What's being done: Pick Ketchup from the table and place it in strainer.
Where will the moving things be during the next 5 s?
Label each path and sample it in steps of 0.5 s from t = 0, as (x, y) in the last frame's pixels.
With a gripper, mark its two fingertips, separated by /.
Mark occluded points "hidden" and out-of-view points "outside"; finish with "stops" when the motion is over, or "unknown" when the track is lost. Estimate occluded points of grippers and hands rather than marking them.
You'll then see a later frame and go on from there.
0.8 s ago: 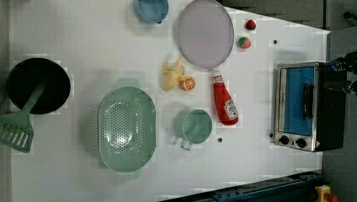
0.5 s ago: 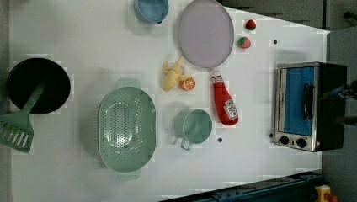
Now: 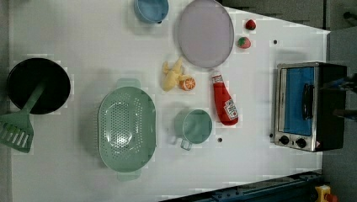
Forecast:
red ketchup bottle: (224, 102) (224, 102) (224, 102) (224, 102) (225, 99) (225, 97) (238, 98) (264, 88) (237, 96) (171, 118) (137, 129)
robot gripper: (321, 86)/(333, 113) (269, 103)/(287, 116) (249, 106)/(257, 110) (233, 109)/(237, 109) (226, 109)/(233, 109) (220, 109)/(229, 109) (230, 111)/(241, 111) (253, 104)/(267, 105) (225, 114)/(239, 117) (159, 137)/(171, 141) (123, 144)/(137, 145)

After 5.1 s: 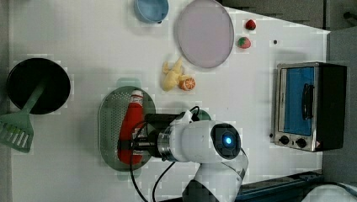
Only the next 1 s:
red ketchup bottle: (132, 130) (125, 127) (125, 127)
robot gripper: (118, 145)/(132, 145) (128, 129)/(139, 130) (194, 118)/(216, 131)

